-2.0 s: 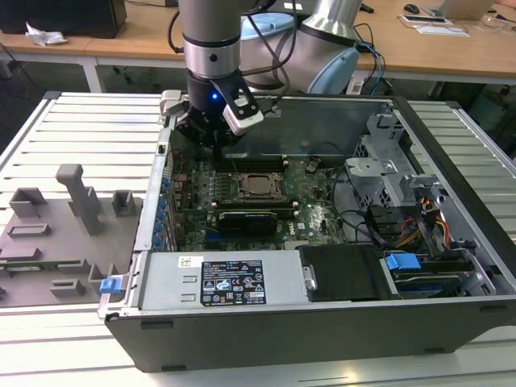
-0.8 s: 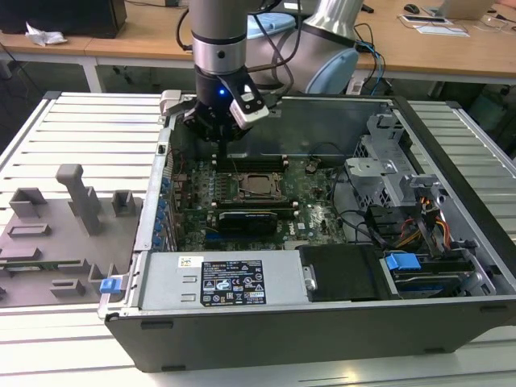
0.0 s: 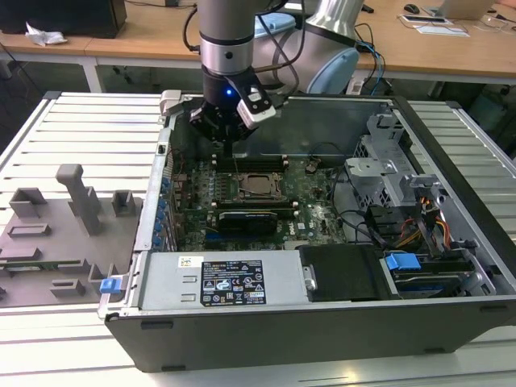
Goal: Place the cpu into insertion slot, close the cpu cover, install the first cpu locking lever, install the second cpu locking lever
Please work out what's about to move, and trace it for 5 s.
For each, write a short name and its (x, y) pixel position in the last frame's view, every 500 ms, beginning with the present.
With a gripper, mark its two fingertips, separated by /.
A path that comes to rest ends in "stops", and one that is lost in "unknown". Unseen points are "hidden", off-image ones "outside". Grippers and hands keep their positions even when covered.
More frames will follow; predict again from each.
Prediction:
first metal CPU locking lever: (235, 162) (237, 162) (239, 162) (243, 163) (248, 164) (252, 164) (252, 164) (254, 166) stops
gripper: (228, 156)/(227, 156) (229, 156)/(229, 156) (235, 156)/(235, 156) (241, 158)/(241, 158) (243, 158)/(243, 158) (245, 156)/(245, 156) (251, 159)/(251, 159) (254, 162)/(254, 162) (258, 163)/(257, 163) (259, 165)/(259, 165) (262, 166)/(261, 166)

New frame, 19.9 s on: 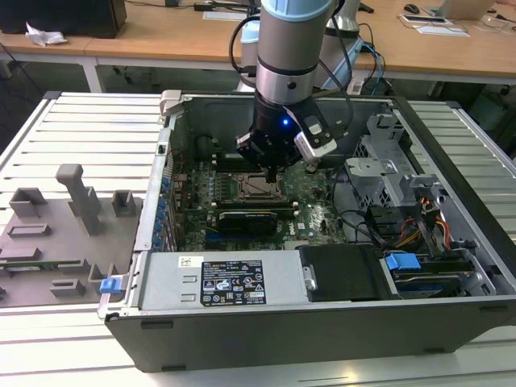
gripper: (271, 181)/(270, 181) (271, 180)/(271, 180) (268, 179)/(267, 179) (262, 180)/(262, 180) (257, 181)/(256, 181) (255, 182)/(254, 182) (255, 183)/(254, 183) (255, 184)/(254, 184) (255, 185)/(254, 185) (255, 185)/(254, 186) (252, 189)/(251, 189)

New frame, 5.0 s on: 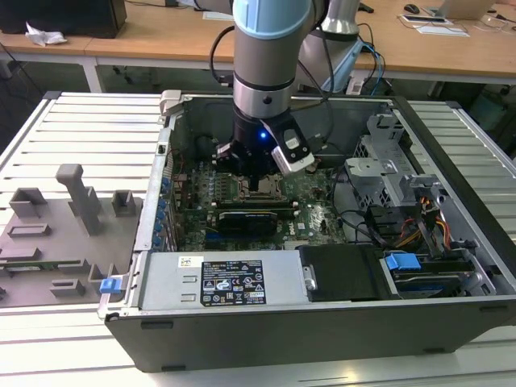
second metal CPU locking lever: (257, 190) (256, 193) (256, 194) (256, 194) (255, 195) (255, 196) (255, 198) stops
gripper: (252, 189)/(251, 189) (246, 194)/(245, 194) (245, 197)/(245, 197) (245, 197)/(245, 197) (245, 198)/(245, 198) (245, 199)/(245, 199) (245, 201)/(245, 201) (242, 202)/(242, 202) (240, 202)/(240, 202) stops

